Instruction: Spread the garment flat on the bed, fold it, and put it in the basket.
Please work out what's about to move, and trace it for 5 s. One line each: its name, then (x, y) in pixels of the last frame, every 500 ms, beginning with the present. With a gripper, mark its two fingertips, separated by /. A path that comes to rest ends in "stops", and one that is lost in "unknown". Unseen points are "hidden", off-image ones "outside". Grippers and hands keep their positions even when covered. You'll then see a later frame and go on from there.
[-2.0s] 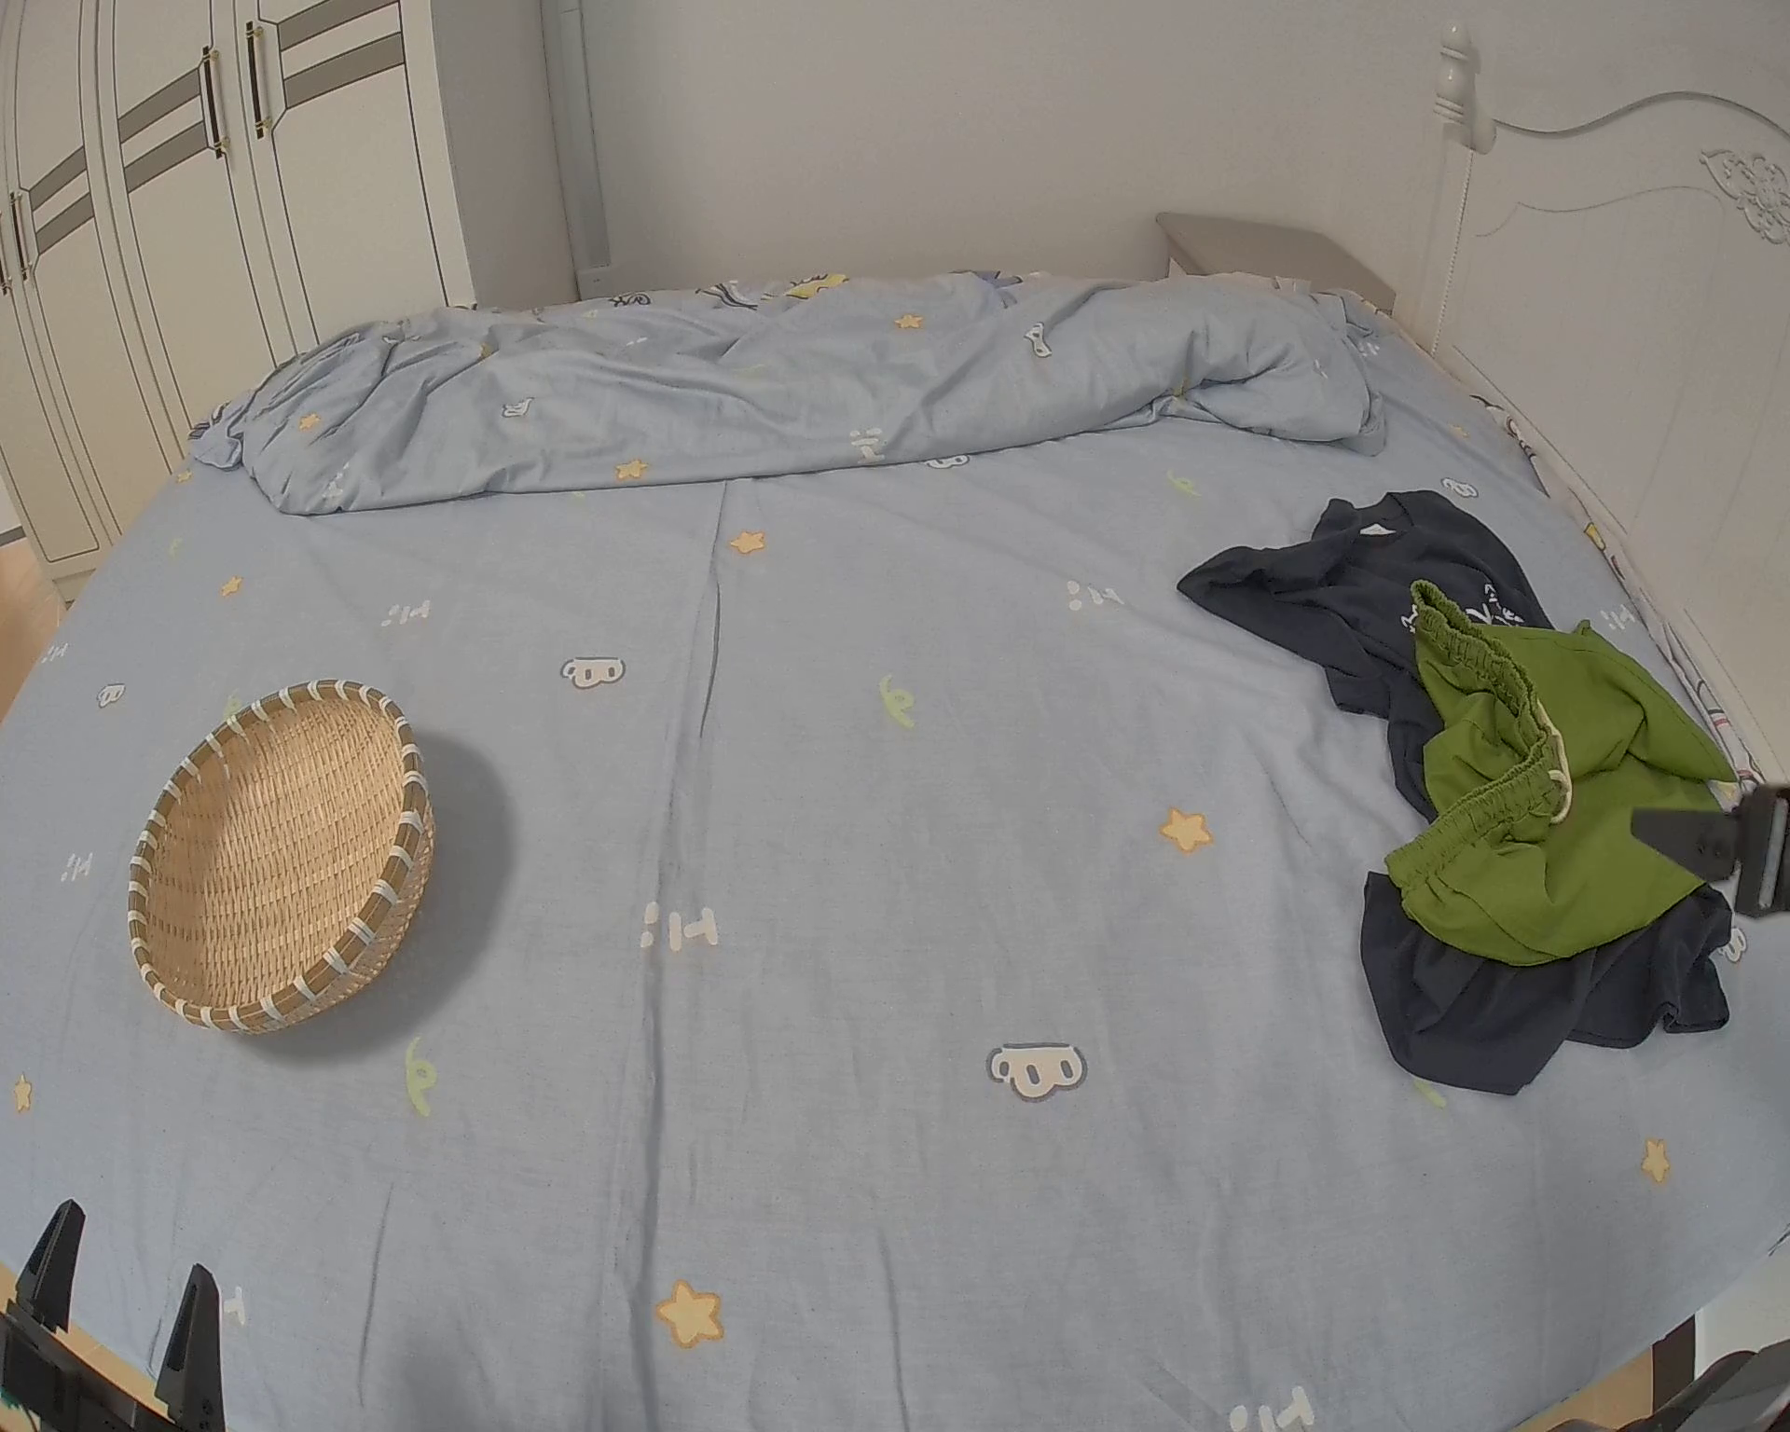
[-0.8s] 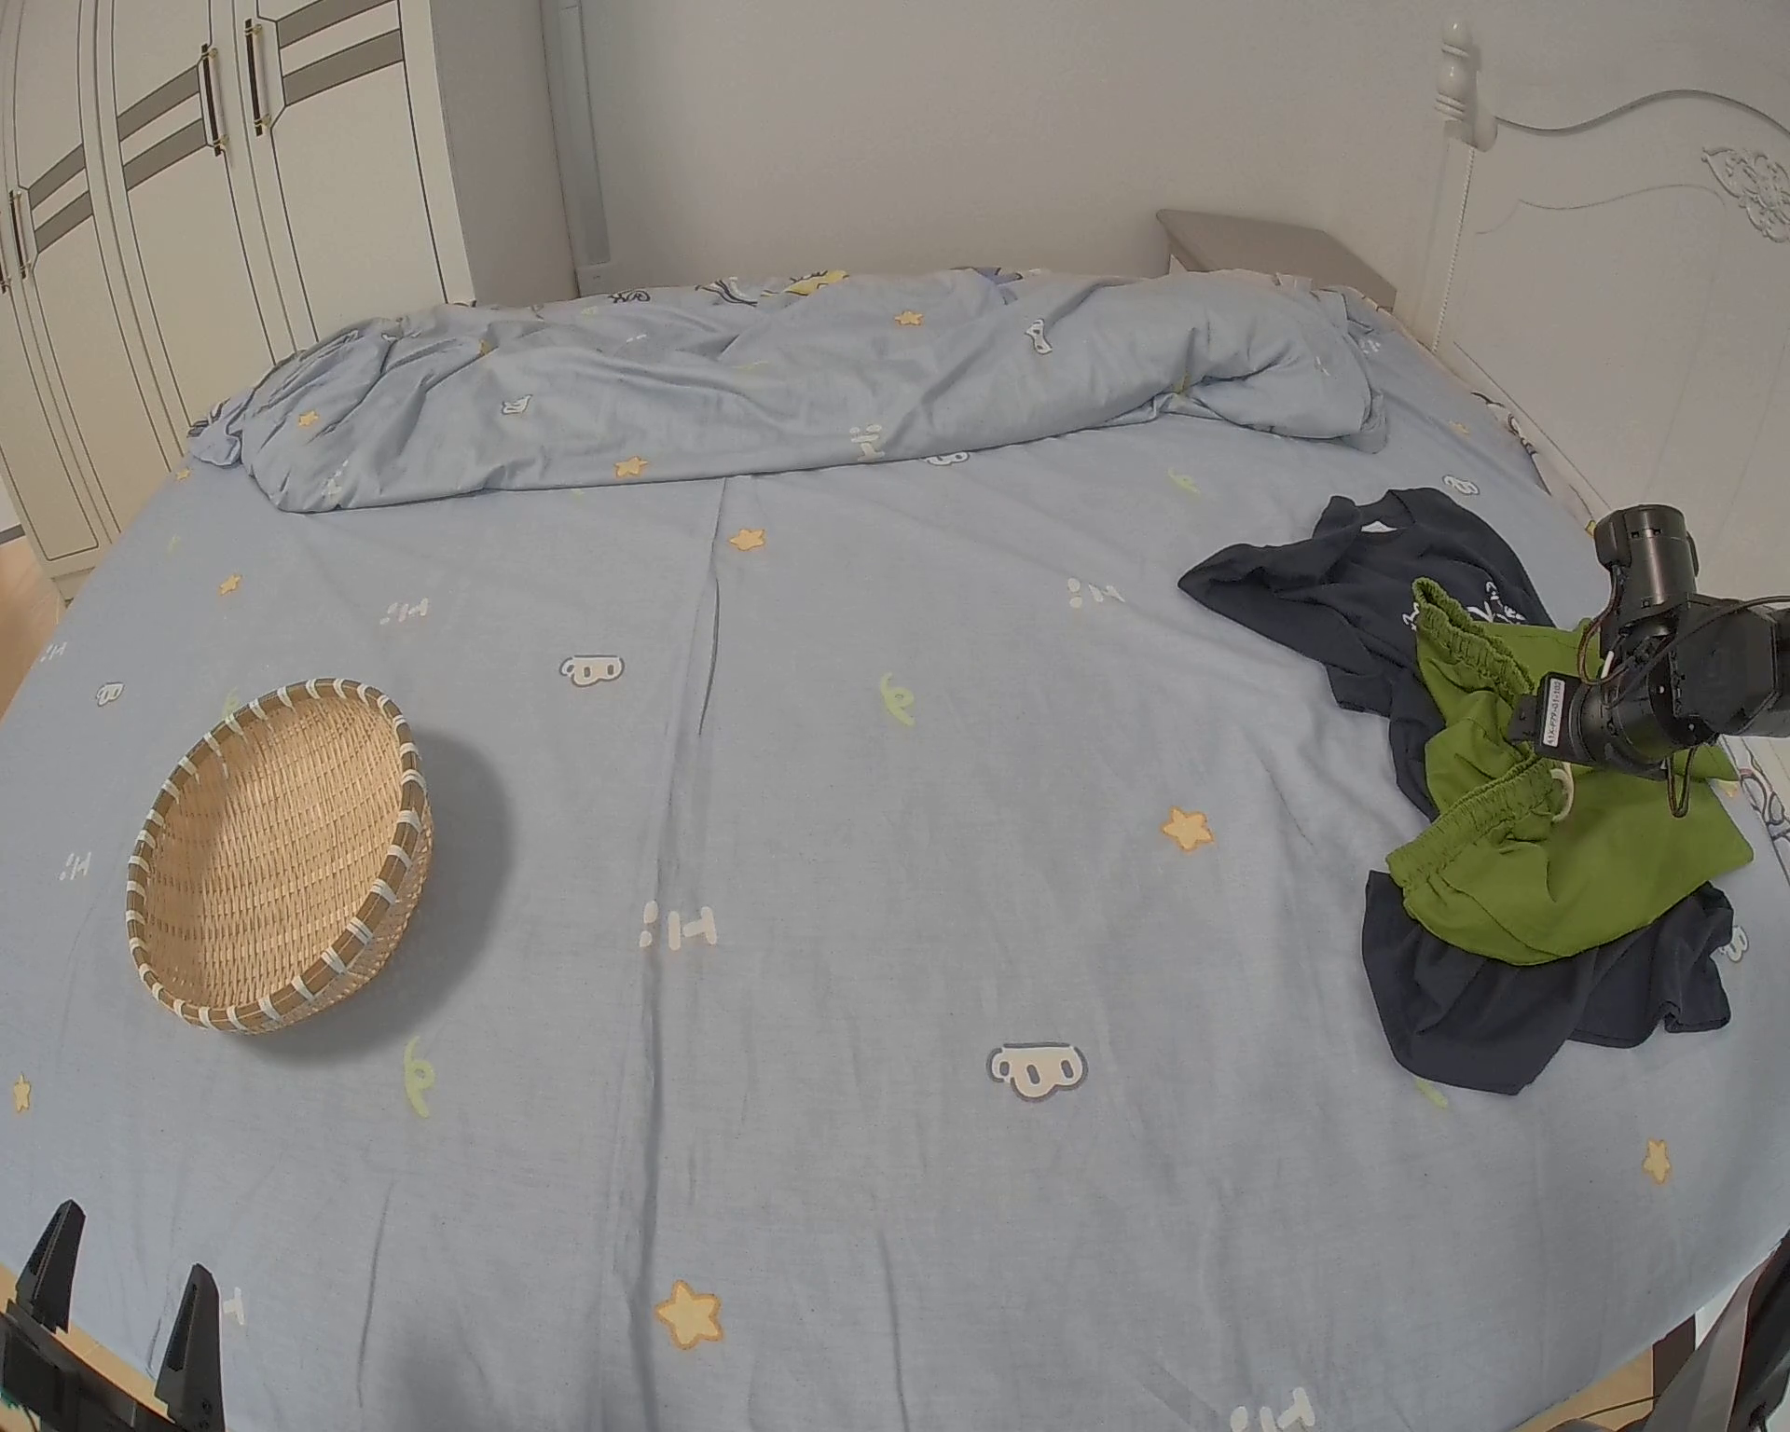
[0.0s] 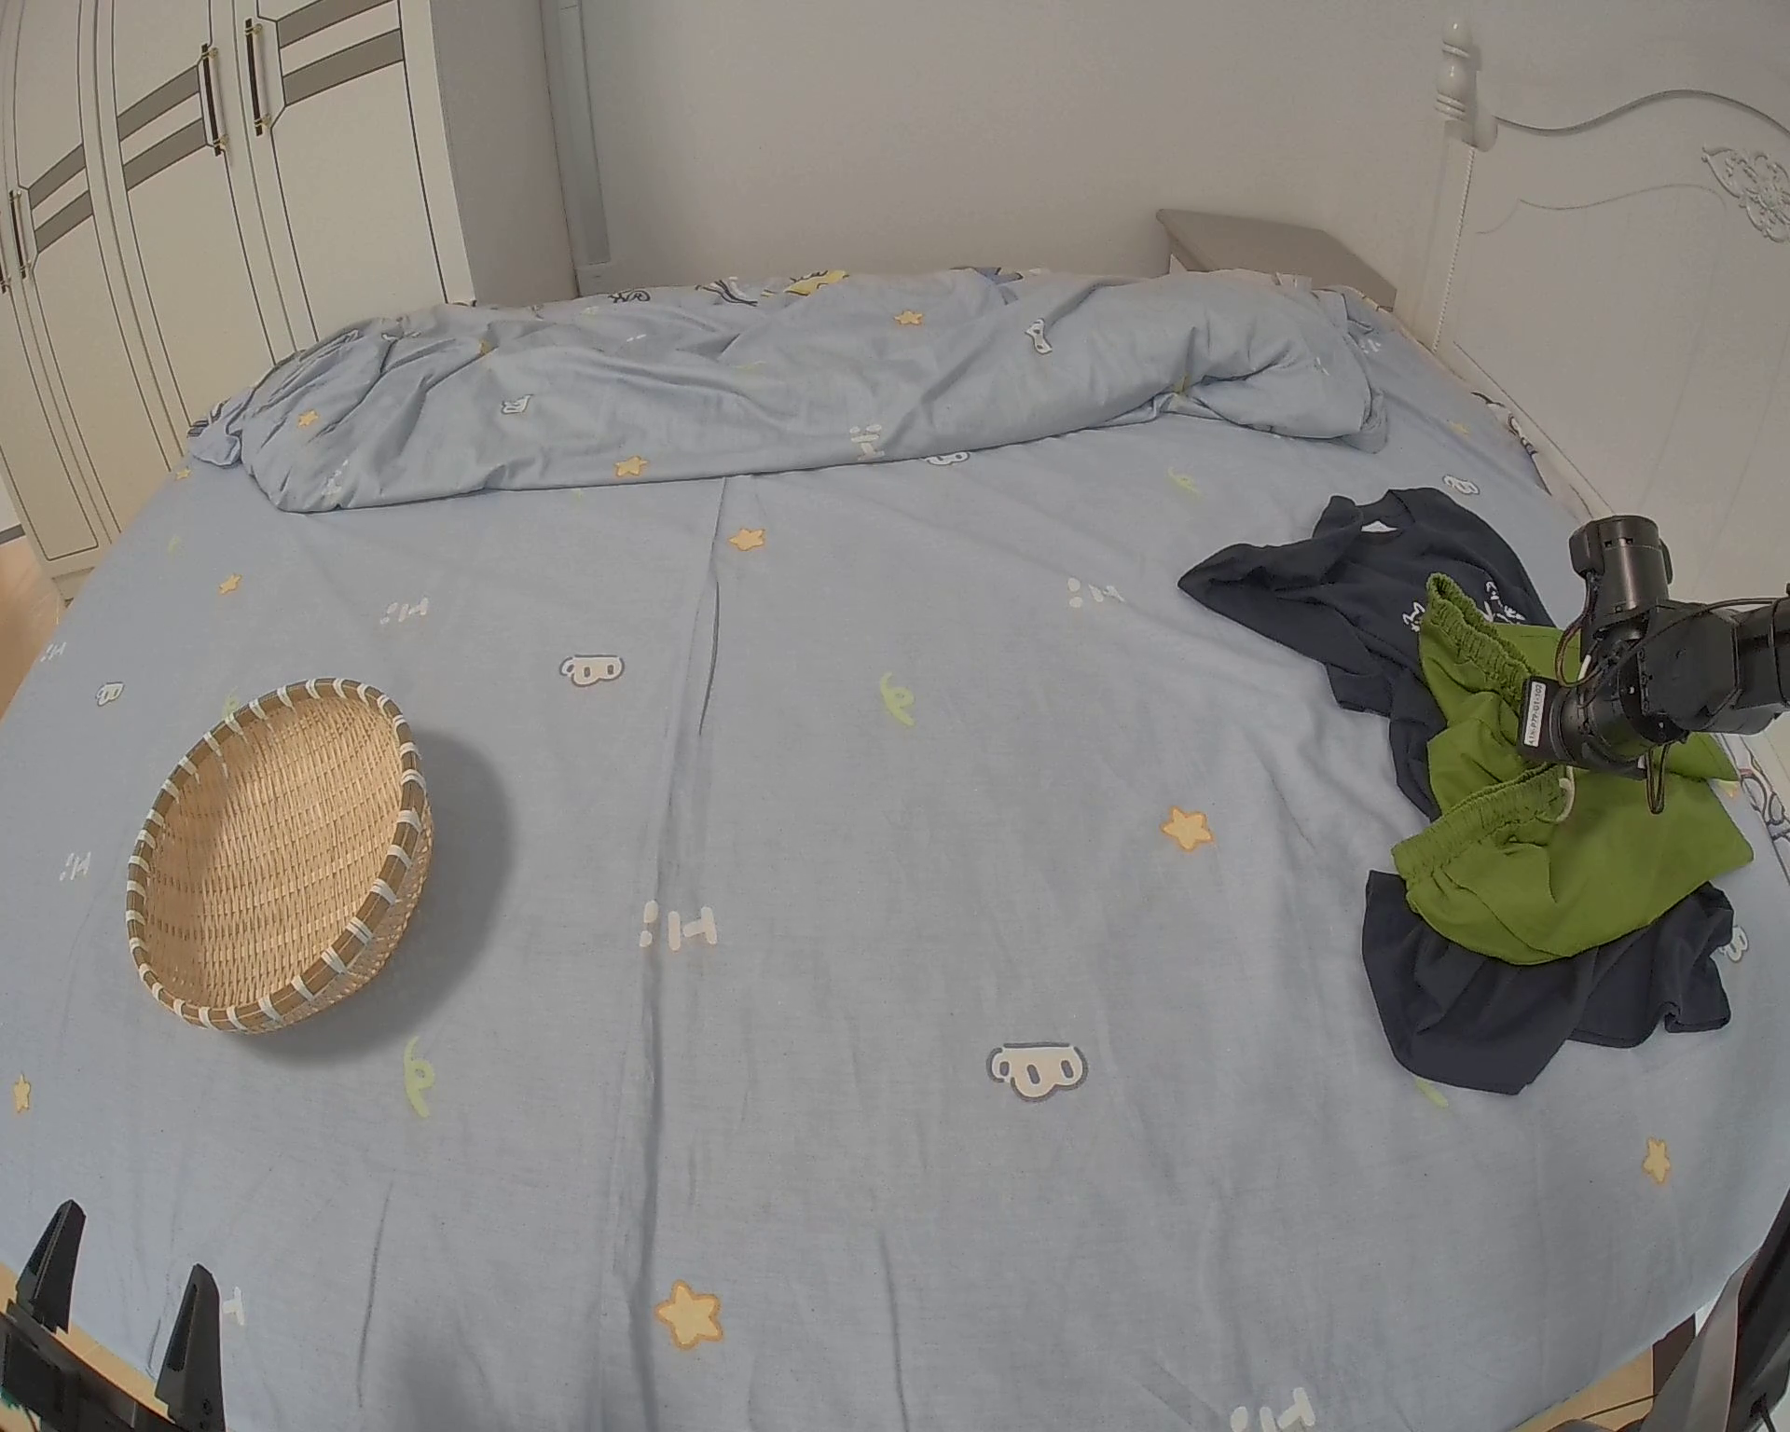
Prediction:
green shorts: (1555, 780) (1549, 783) (1461, 774) (1318, 802) (1161, 839) (1049, 915) (1024, 934) (1006, 948) stops
robot's left gripper: (80, 1200)/(206, 1267) (79, 1200)/(206, 1267) (79, 1200)/(206, 1267) (80, 1200)/(206, 1267) (80, 1200)/(206, 1267) (80, 1200)/(206, 1267) (80, 1200)/(206, 1267) (80, 1200)/(206, 1267) (80, 1200)/(207, 1268) (78, 1197)/(209, 1270) outside/(21, 1078)
robot's right gripper: (1552, 744)/(1560, 745) (1505, 715)/(1514, 717) (1309, 630)/(1320, 632) (1075, 648)/(1091, 650) (894, 622)/(909, 624) (734, 751)/(752, 749) (717, 798)/(734, 798) (616, 839)/(813, 828) (929, 693)/(1094, 711) (1196, 754)/(1322, 783) (1210, 772)/(1334, 801)

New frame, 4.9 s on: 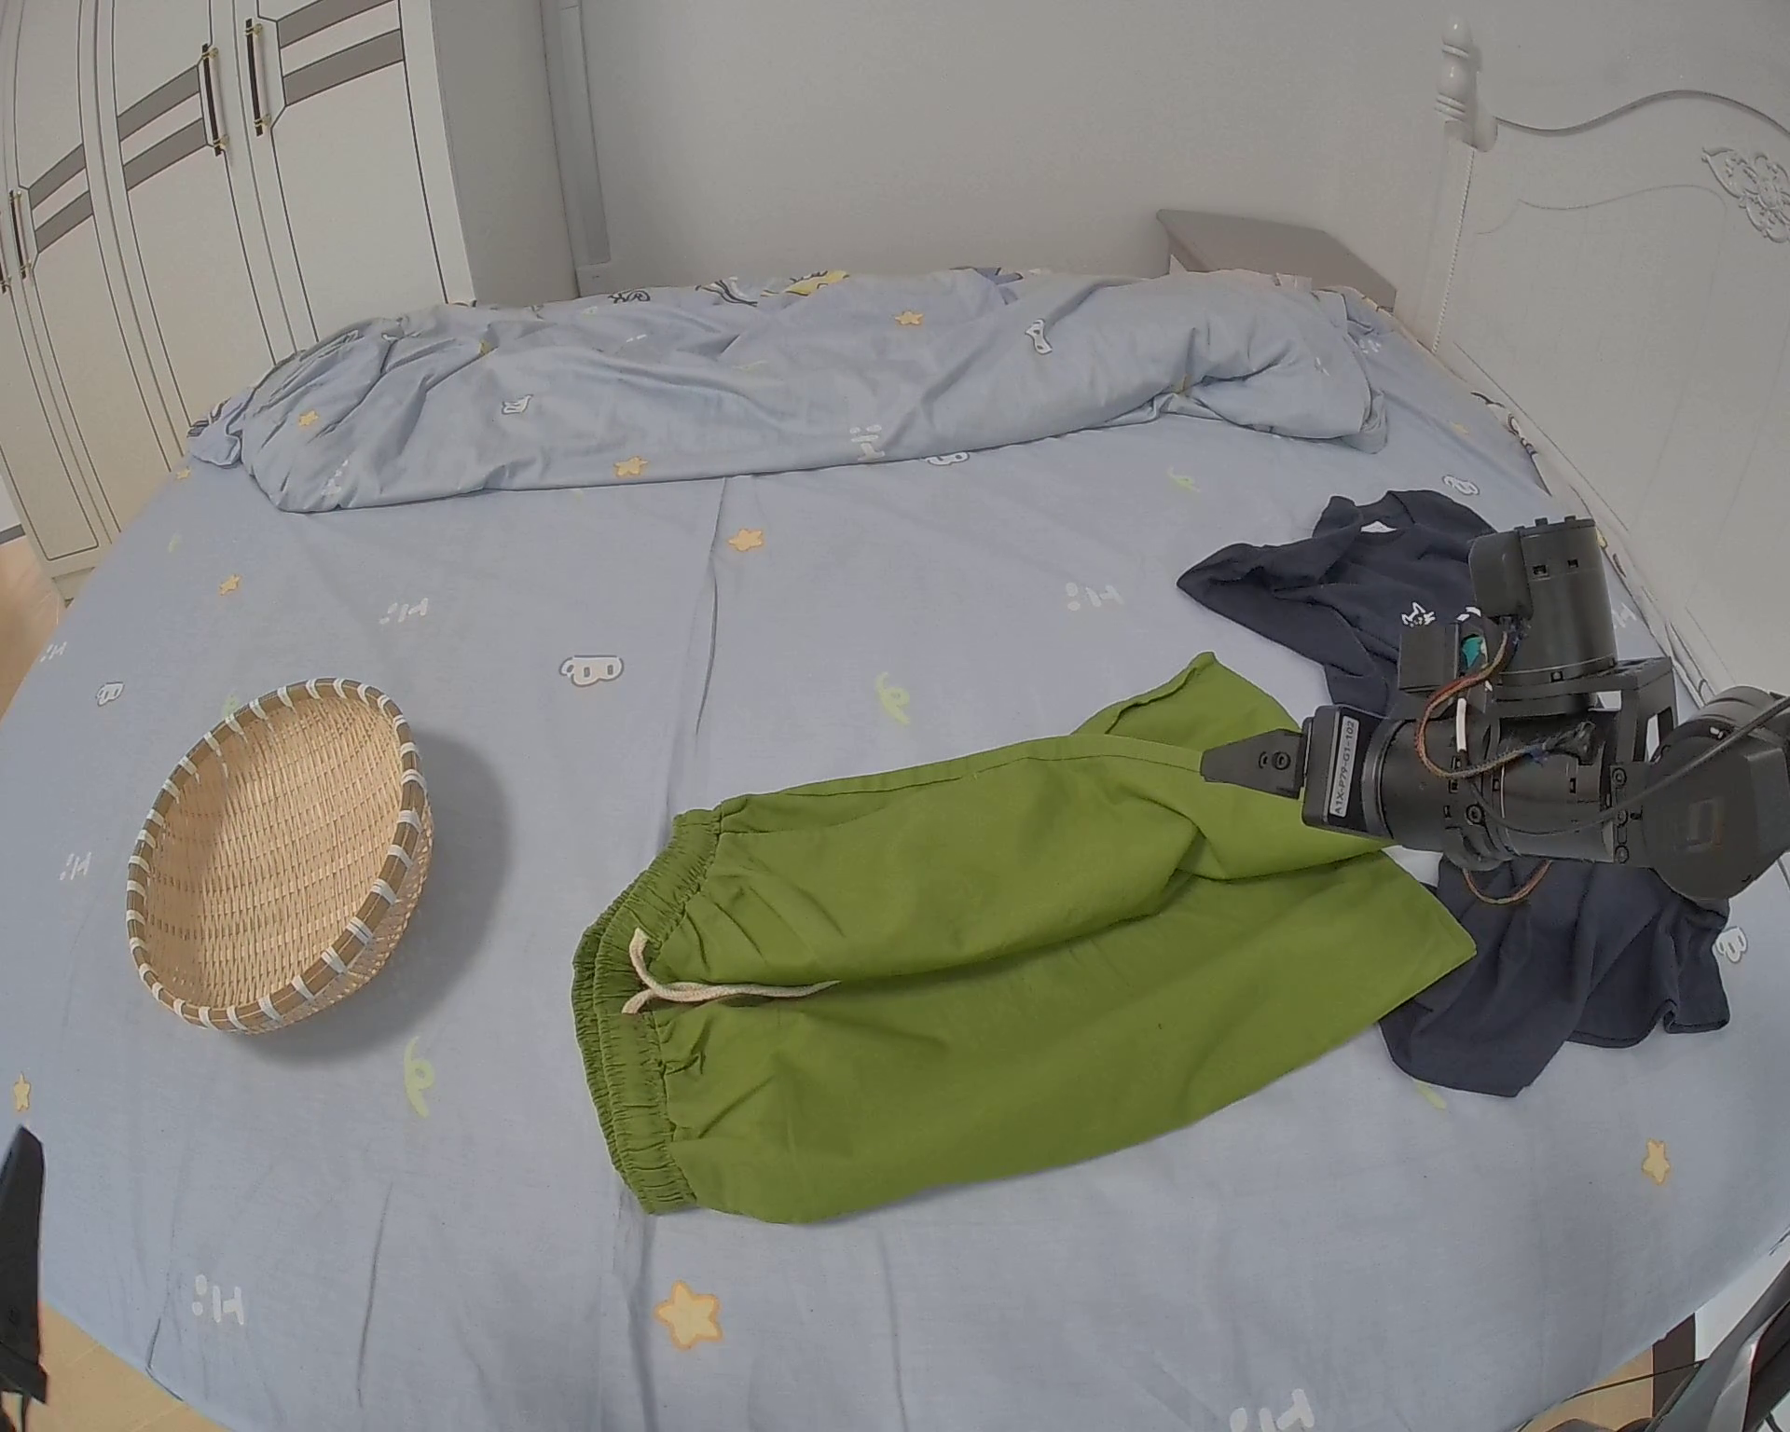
green shorts: (996, 957) (996, 957) (996, 957) (996, 957) (996, 957) (996, 957) (983, 961) (951, 973) (924, 982) (915, 986) (905, 990)
robot's left gripper: outside/(34, 1130) (202, 944)/(285, 954) (493, 1178)/(584, 1259) (558, 1156)/(660, 1240) (612, 1129)/(713, 1212) (638, 1136)/(738, 1219) (676, 1180)/(686, 1189) (591, 1183)/(602, 1187) (460, 1145)/(469, 1145) (433, 1130)/(442, 1130) (439, 1135)/(448, 1135)
robot's right gripper: (1208, 767)/(1333, 796) (1230, 796)/(1348, 826) (1265, 818)/(1376, 850) (1269, 827)/(1380, 858) (1269, 832)/(1380, 862) (1265, 838)/(1376, 869) (1266, 840)/(1377, 870) (1272, 844)/(1382, 875) (1310, 891)/(1411, 931) (1293, 1062)/(1367, 1084) (1267, 1087)/(1331, 1109)

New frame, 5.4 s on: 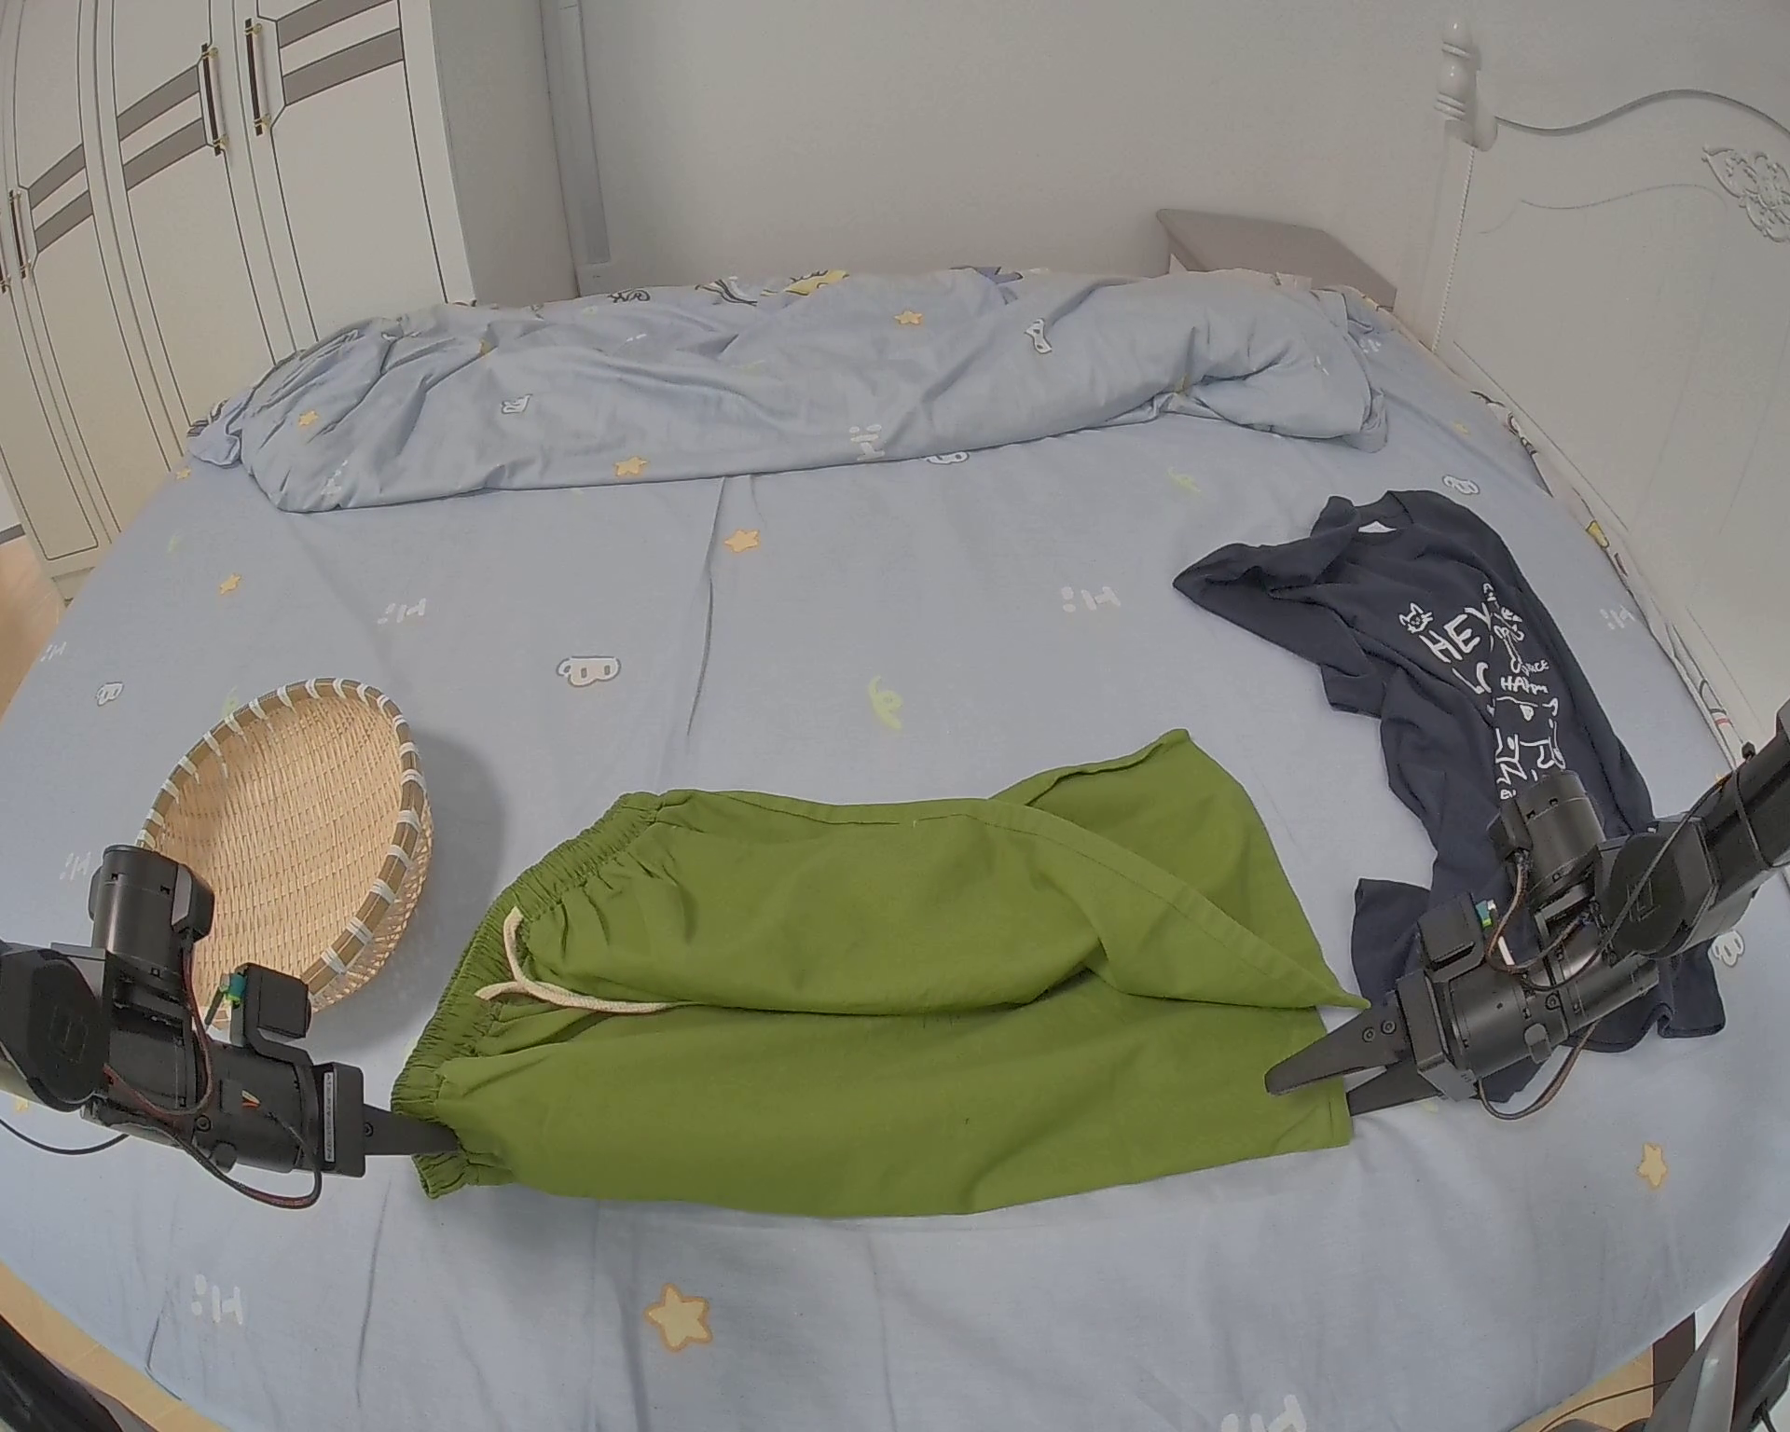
green shorts: (898, 993) (898, 993) (898, 993) (896, 991) (889, 1031) (887, 1119) (892, 1177) (896, 1189) stops
robot's left gripper: (442, 1138)/(452, 1138) (440, 1137)/(450, 1137) (439, 1133)/(448, 1134) (436, 1129)/(445, 1129) (426, 1151)/(435, 1151) (389, 1265)/(398, 1266) (412, 1349)/(422, 1351) (412, 1359)/(436, 1362) (366, 1335)/(451, 1341) (280, 1106)/(367, 1079) (388, 874)/(490, 833)
robot's right gripper: (1270, 1084)/(1328, 1110) (1271, 1094)/(1329, 1116) (1259, 1120)/(1318, 1141) (1307, 1126)/(1312, 1128) (1318, 1150)/(1324, 1152) (1371, 1283)/(1378, 1281) (1368, 1340)/(1375, 1337) (1348, 1370)/(1369, 1361) (1321, 1380)/(1395, 1345) (1377, 1163)/(1452, 1127) (1367, 913)/(1443, 895)

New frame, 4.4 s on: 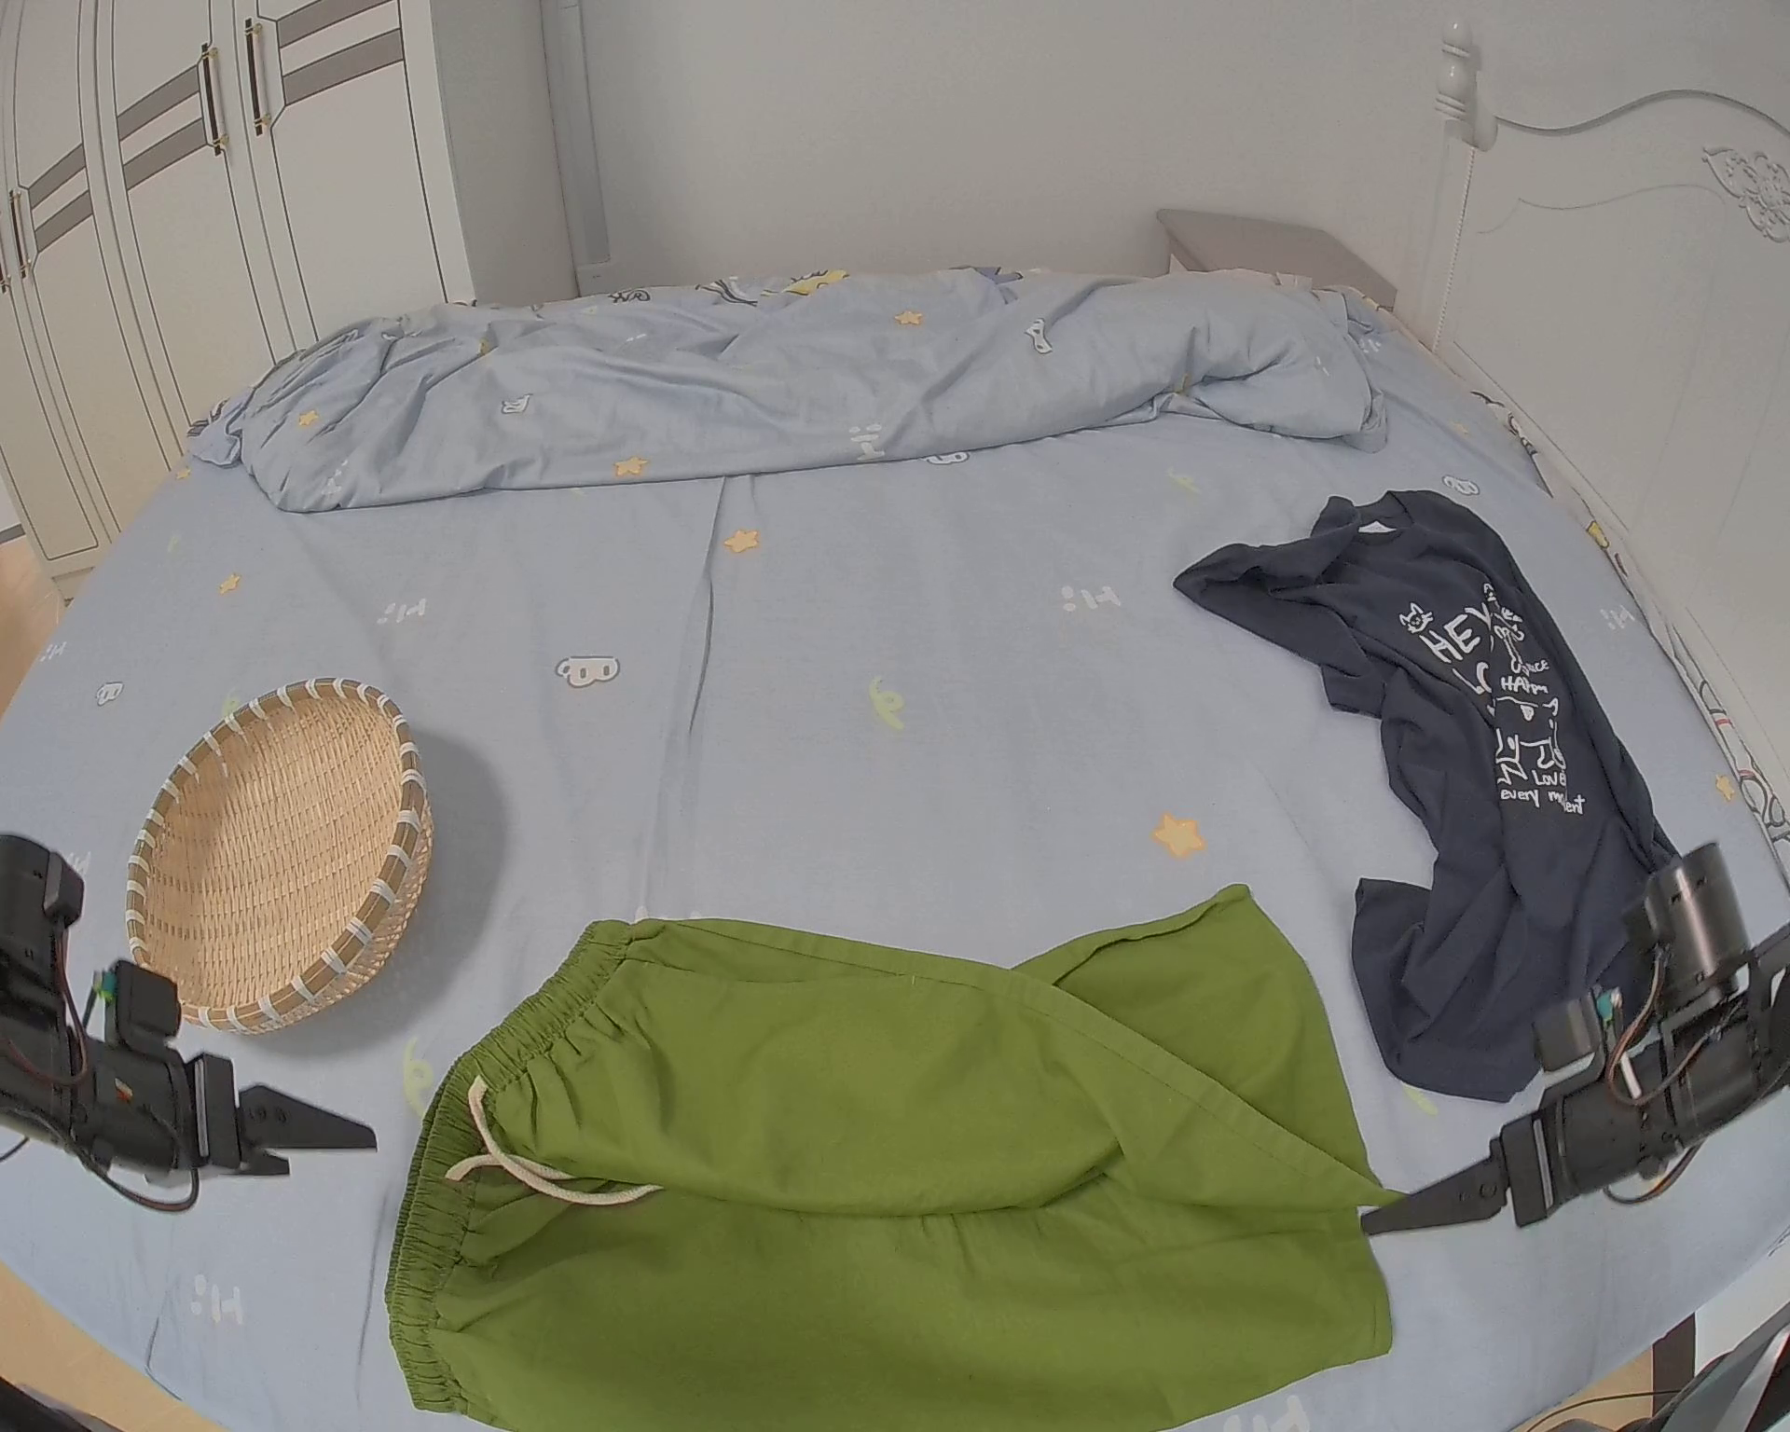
green shorts: (898, 1194) (898, 1194) (898, 1194) (898, 1194) (893, 1186) (881, 1169) (873, 1161) (873, 1161) (873, 1161) (878, 1112) (877, 1073)
robot's left gripper: (289, 1163)/(373, 1143) (354, 884)/(455, 843) (502, 929)/(607, 896) (546, 966)/(650, 935) (603, 979)/(613, 976) (528, 897)/(537, 893) (533, 899)/(543, 896) (533, 901)/(542, 898) (533, 904)/(543, 900) (493, 872)/(502, 868) (433, 780)/(442, 776)
robot's right gripper: (1366, 1228)/(1442, 1190) (1376, 922)/(1450, 903) (1352, 944)/(1429, 925) (1344, 960)/(1422, 939) (1347, 956)/(1425, 937) (1364, 984)/(1442, 972) (1310, 1084)/(1389, 1057) (1300, 1115)/(1380, 1084) (1338, 1089)/(1345, 1086) (1340, 938)/(1348, 936) (1307, 724)/(1316, 723)

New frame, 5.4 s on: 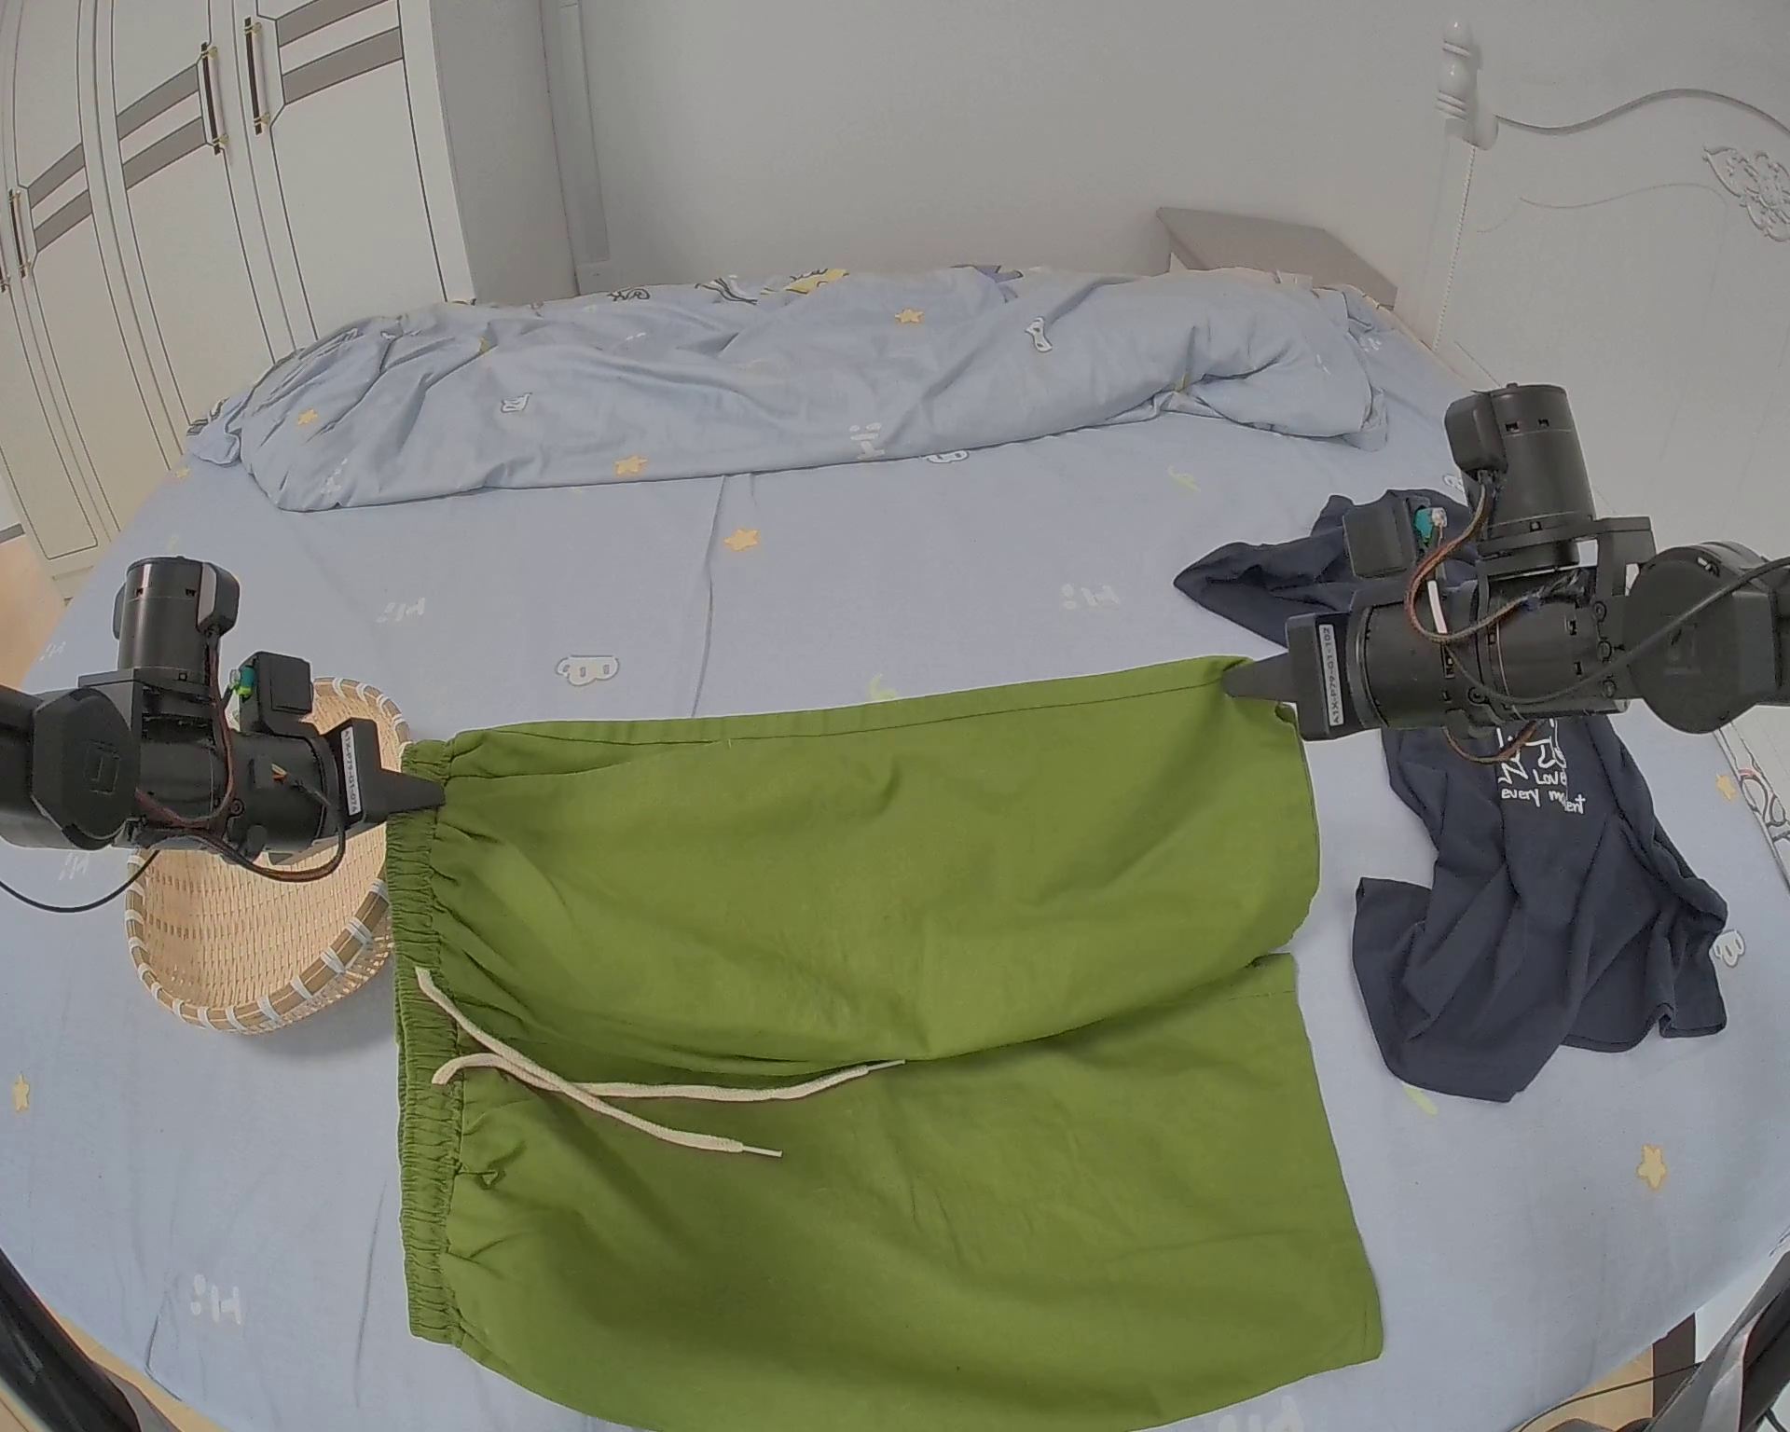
green shorts: (870, 1054) (873, 1029) (875, 1019) (875, 1014) (880, 1019) (886, 1027) (889, 1030) (887, 1024) stops
robot's left gripper: (430, 797)/(439, 793) (436, 791)/(445, 788) (449, 783)/(458, 780) (458, 785)/(467, 782) (458, 785)/(467, 782) (451, 783)/(460, 780) (449, 782)/(458, 779) (465, 769)/(474, 766) (473, 764)/(482, 762) (475, 737)/(484, 735) (483, 742)/(491, 740)
robot's right gripper: (1226, 683)/(1235, 681) (1239, 617)/(1249, 615) (1208, 619)/(1217, 618) (1190, 601)/(1200, 600) (1198, 631)/(1211, 626) (1332, 714)/(1343, 710) (1290, 669)/(1301, 669) (1200, 619)/(1210, 618) (1163, 602)/(1173, 601) (1153, 607)/(1162, 606) (1159, 625)/(1167, 623)

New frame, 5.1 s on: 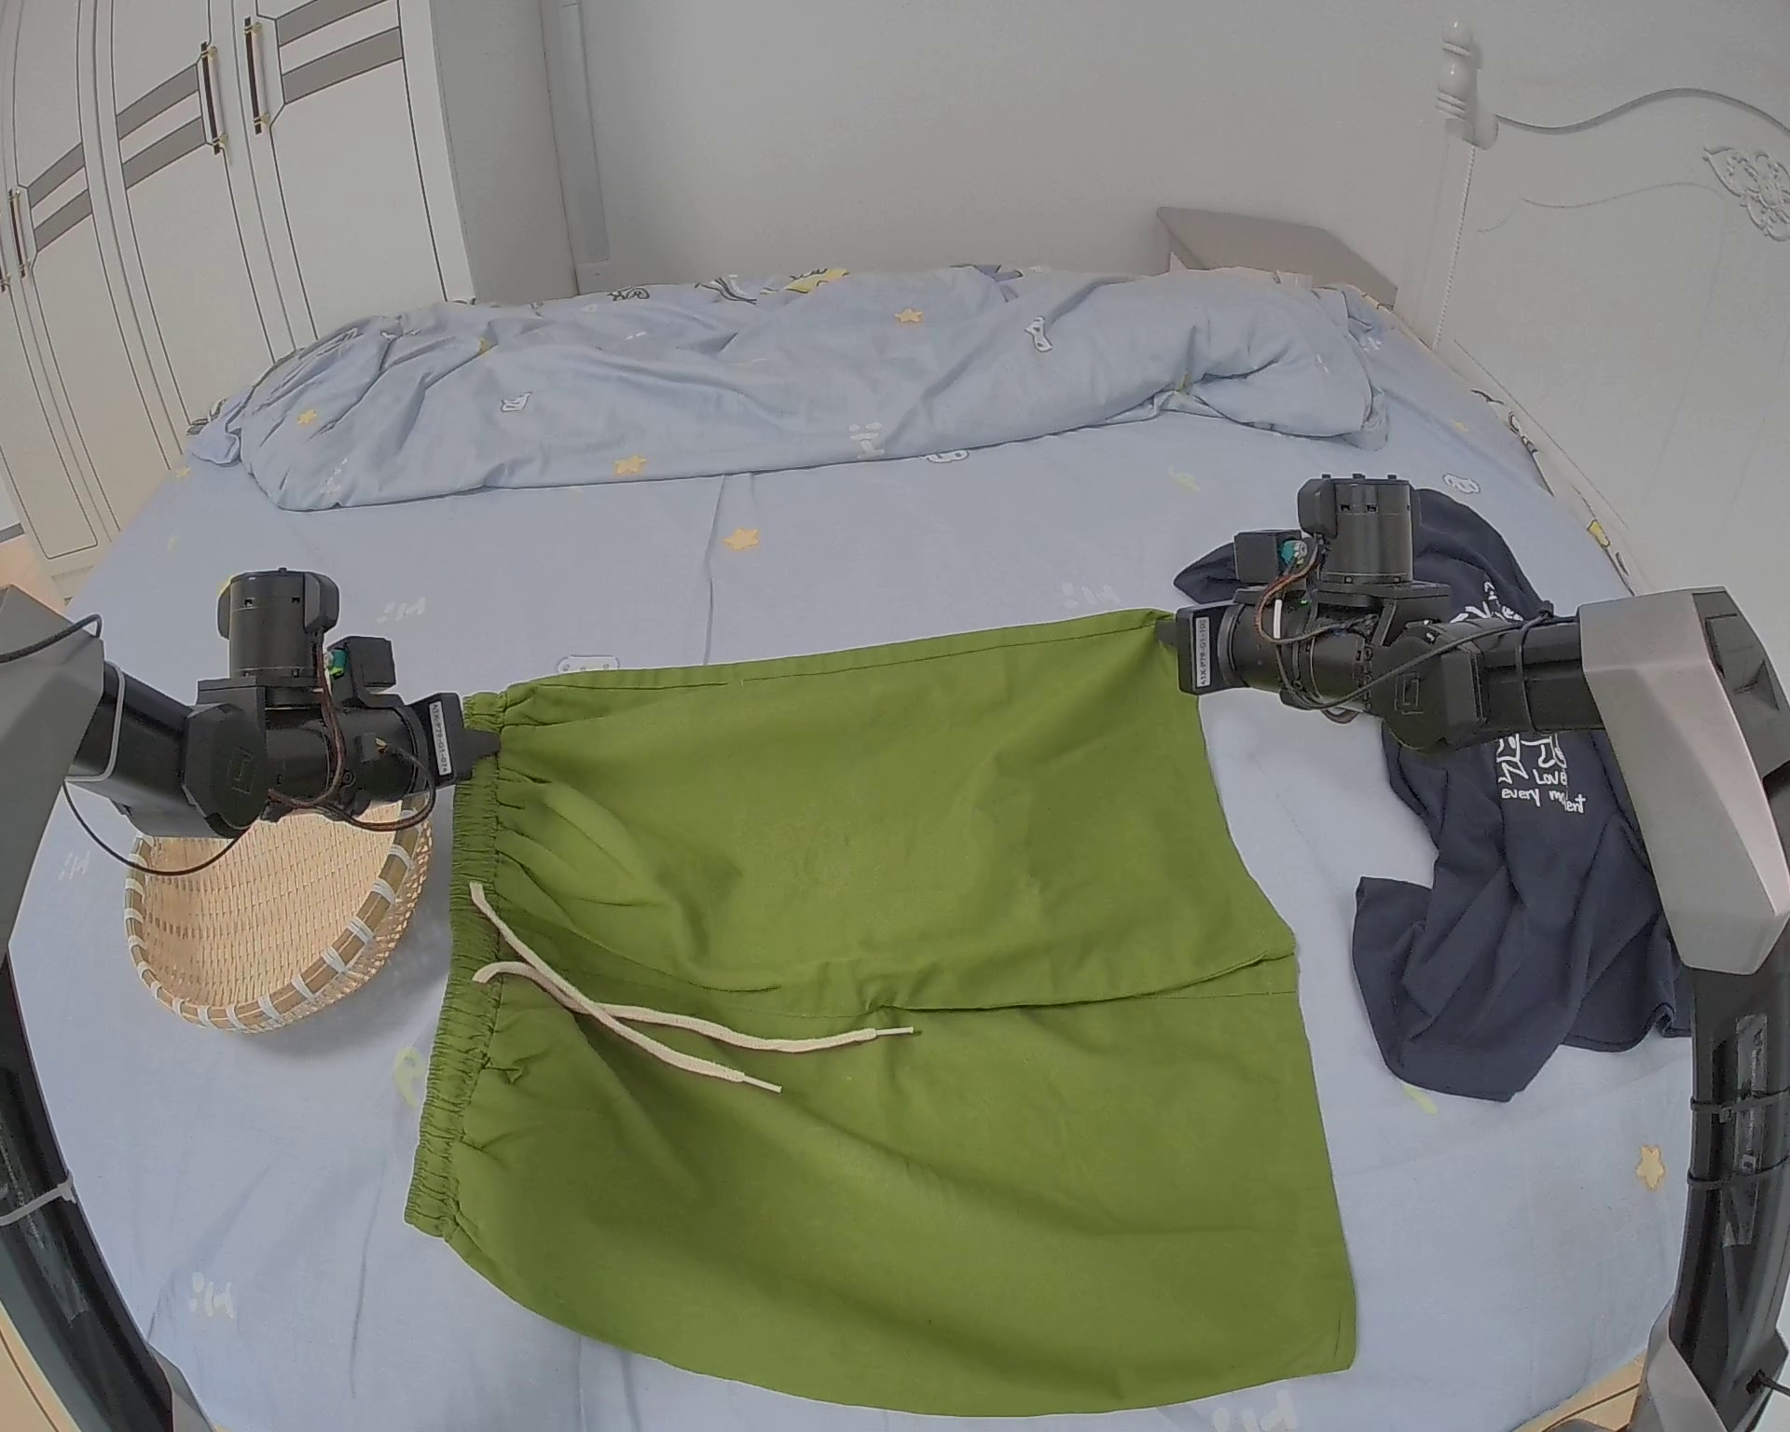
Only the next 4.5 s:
green shorts: (881, 1012) (878, 1029) (878, 1029) (878, 1029) (878, 1029) (878, 1029) (878, 1029) (879, 1028) (880, 1028) (875, 1063)
wicker basket: (280, 853) (243, 859) (235, 873) stops
robot's left gripper: (485, 744)/(496, 741) (455, 750)/(549, 727) (426, 741)/(523, 705) (434, 979)/(507, 923) (422, 1247)/(472, 1199) (426, 1255)/(483, 1211) (452, 1208)/(512, 1170) (448, 1202)/(506, 1163) (460, 1198)/(466, 1194) (459, 1268)/(465, 1265)
robot's right gripper: (1160, 629)/(1170, 627) (1100, 647)/(1203, 630) (1144, 631)/(1250, 629) (1225, 796)/(1329, 811) (1276, 910)/(1375, 920) (1282, 920)/(1380, 928) (1281, 925)/(1380, 933) (1279, 929)/(1379, 937) (1279, 934)/(1379, 941) (1282, 980)/(1381, 982)

